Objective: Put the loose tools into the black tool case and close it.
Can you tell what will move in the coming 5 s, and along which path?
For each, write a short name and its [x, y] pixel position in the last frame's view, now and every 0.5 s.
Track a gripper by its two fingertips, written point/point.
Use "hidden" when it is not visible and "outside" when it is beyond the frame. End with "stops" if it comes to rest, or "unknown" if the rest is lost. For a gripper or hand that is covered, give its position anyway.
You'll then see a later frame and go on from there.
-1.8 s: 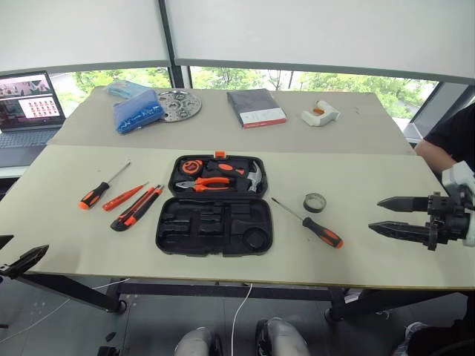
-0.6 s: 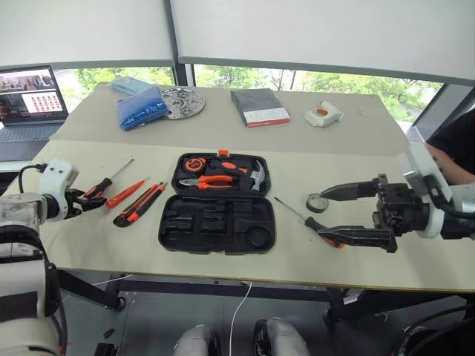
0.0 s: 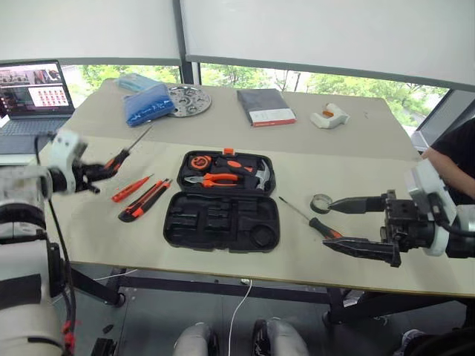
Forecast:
black and orange screwdriver: [122, 154] [167, 177] [211, 200] [213, 202] [213, 202] [213, 202] [211, 204] stops
black and orange screwdriver: [319, 225] [319, 225] [318, 225] [319, 225] [319, 225] [319, 225] [317, 225] [316, 224] [292, 203] [256, 204] [238, 212]
left gripper: [111, 167]/[117, 171] [151, 179]/[153, 188] [191, 192]/[189, 205] [200, 197]/[197, 204] [206, 195]/[203, 199] [214, 188]/[211, 192] [225, 168]/[221, 182] [227, 190]/[224, 220] [200, 196]/[201, 230] [182, 197]/[185, 230] [179, 196]/[183, 228]
right gripper: [328, 206]/[322, 242] [322, 211]/[314, 244] [315, 215]/[307, 247] [315, 213]/[305, 244] [315, 209]/[304, 239] [318, 209]/[306, 237] [341, 214]/[321, 237] [339, 223]/[318, 240] [312, 204]/[302, 217] [271, 201]/[267, 212] [249, 201]/[246, 218]

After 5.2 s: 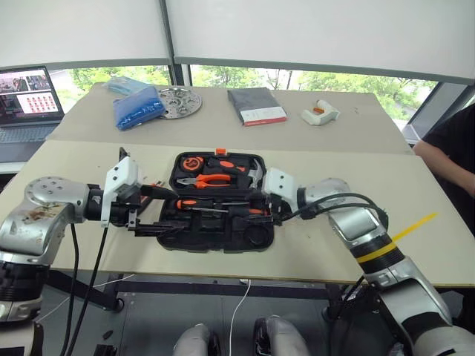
orange voltage tester pen: hidden hidden hidden [123, 194] [123, 194] [137, 189] [179, 187] [198, 214] [198, 216] stops
left gripper: [179, 196]/[184, 228] [178, 191]/[185, 222] [157, 196]/[170, 222] [87, 217]/[110, 232] [112, 196]/[130, 208] [135, 184]/[142, 190] [179, 180]/[179, 190] [200, 205]/[195, 219] [203, 202]/[192, 224] [202, 214]/[200, 217] [203, 213]/[201, 217]
right gripper: [246, 197]/[243, 219] [233, 203]/[231, 211] [232, 203]/[231, 212] [257, 187]/[255, 217] [267, 193]/[258, 227] [284, 200]/[271, 235] [293, 221]/[283, 255] [291, 223]/[279, 258] [288, 223]/[277, 258] [288, 222]/[276, 257] [290, 221]/[278, 253]

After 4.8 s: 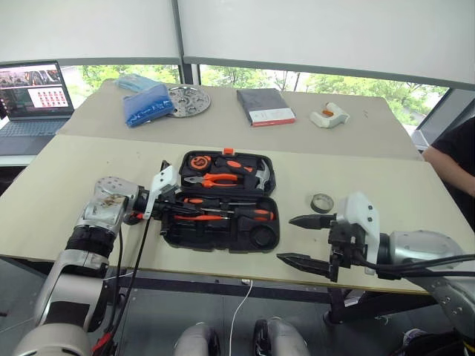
orange and black utility knife: [146, 202] hidden hidden [151, 202] [147, 197] [188, 218] [207, 234] [206, 237] [206, 237] [208, 238] [211, 235]
left gripper: [203, 211]/[201, 215] [203, 215]/[200, 219] [164, 206]/[174, 215] [125, 197]/[147, 212] [140, 194]/[155, 203] [182, 212]/[186, 228] [202, 224]/[196, 249] [204, 218]/[199, 240] [205, 227]/[202, 235] [202, 226]/[200, 230] [204, 231]/[202, 235]
right gripper: [289, 222]/[277, 255] [292, 220]/[279, 251] [274, 212]/[263, 244] [255, 204]/[248, 237] [262, 208]/[253, 241] [271, 211]/[259, 245] [276, 215]/[262, 247] stops

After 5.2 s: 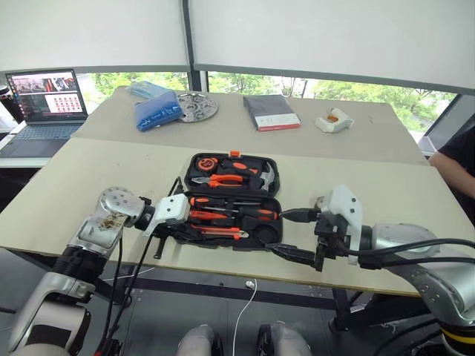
black and orange screwdriver: [219, 202] [217, 203] [215, 204] [212, 205] [211, 205] [213, 204] [213, 204] [217, 206] [238, 221] [238, 222] [235, 223]
black and orange screwdriver: [246, 213] [244, 213] [243, 214] [240, 214] [240, 214] [242, 214] [241, 214] [246, 216] [267, 234] stops
orange voltage tester pen: [206, 216] [204, 217] [202, 218] [200, 218] [200, 218] [201, 218] [201, 218] [205, 220] [224, 236] [224, 237] [220, 239]
orange and black utility knife: [213, 234] [211, 235] [210, 236] [208, 237] [207, 237] [209, 237] [209, 237] [213, 239] [233, 257] [233, 258] [231, 261]
roll of black tape: [325, 205] [324, 205] [323, 205] [306, 207] [273, 216] [262, 237] [262, 237] [267, 240] [292, 260] stops
black tool case: [229, 202] [227, 203] [225, 204] [223, 204] [222, 204] [224, 204] [224, 204] [228, 205] [249, 221] [249, 222] [246, 224]
left gripper: [206, 236]/[203, 240] [215, 216]/[212, 230] [228, 190]/[226, 218] [232, 186]/[232, 220] [224, 194]/[225, 227] [212, 194]/[212, 224] [168, 190]/[177, 204] [174, 205]/[174, 208] [193, 217]/[191, 221] [182, 212]/[187, 221] [209, 177]/[207, 182]
right gripper: [279, 214]/[265, 245] [294, 211]/[279, 239] [313, 206]/[296, 227] [301, 208]/[291, 217] [270, 219]/[265, 227] [263, 229]/[262, 242] [284, 210]/[283, 213] [284, 221]/[284, 225] [309, 239]/[309, 243] [319, 231]/[314, 240] [296, 185]/[298, 190]

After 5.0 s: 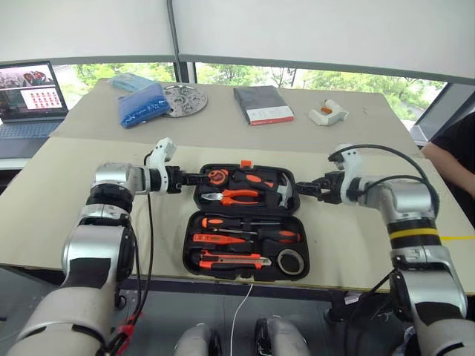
black and orange screwdriver: [235, 223] [234, 222] [232, 193] [237, 198] hidden hidden hidden hidden hidden hidden hidden
black and orange screwdriver: [264, 234] [263, 234] [259, 204] [263, 209] hidden hidden hidden hidden hidden hidden hidden
orange voltage tester pen: [220, 239] [220, 238] [220, 205] [224, 209] hidden hidden hidden hidden hidden hidden hidden
orange and black utility knife: [231, 261] [230, 259] [227, 225] [231, 228] [230, 228] hidden hidden hidden hidden hidden hidden
roll of black tape: [290, 262] [289, 260] [281, 228] [285, 233] [287, 236] hidden hidden hidden hidden hidden hidden
black tool case: [246, 224] [246, 222] [246, 180] [252, 191] [254, 212] [259, 217] [258, 223] [261, 225] stops
left gripper: [209, 177]/[207, 182] [203, 179]/[201, 184] [200, 142]/[200, 147] [192, 156]/[194, 161] [160, 173]/[171, 182] [211, 168]/[210, 171] [214, 208]/[212, 211] [227, 190]/[225, 193] [239, 206]/[238, 209] [243, 211]/[242, 214] [246, 210]/[245, 213]
right gripper: [296, 185]/[298, 190] [294, 185]/[295, 189] [302, 154]/[303, 158] [316, 173]/[312, 180] [328, 222]/[316, 236] [295, 260]/[295, 263] [298, 234]/[298, 237] [313, 242]/[313, 245] [303, 247]/[303, 250] [304, 252]/[304, 255] [290, 250]/[290, 253]

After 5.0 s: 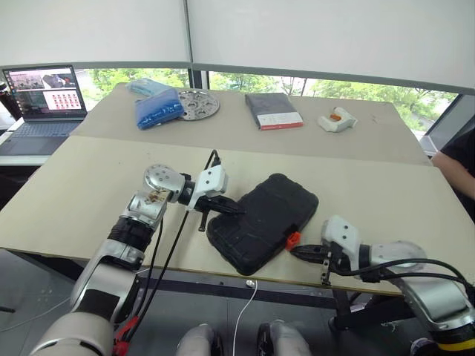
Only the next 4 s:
black tool case: [263, 224] [261, 224] [261, 224] [259, 223] [261, 224] [262, 224] [262, 223] [253, 218] [255, 219]
left gripper: [246, 210]/[245, 213] [252, 209]/[250, 212] [260, 211]/[258, 214] [261, 210]/[259, 213] [262, 209]/[261, 212] [263, 208]/[261, 211] [266, 208]/[265, 211] [263, 210]/[261, 214] [258, 205]/[257, 211]
right gripper: [290, 250]/[290, 253] [290, 246]/[290, 249] [295, 237]/[295, 240] [294, 241]/[294, 244] [298, 243]/[298, 246] [305, 245]/[305, 248] [288, 247]/[288, 250] [285, 231]/[285, 234] [301, 220]/[299, 225]

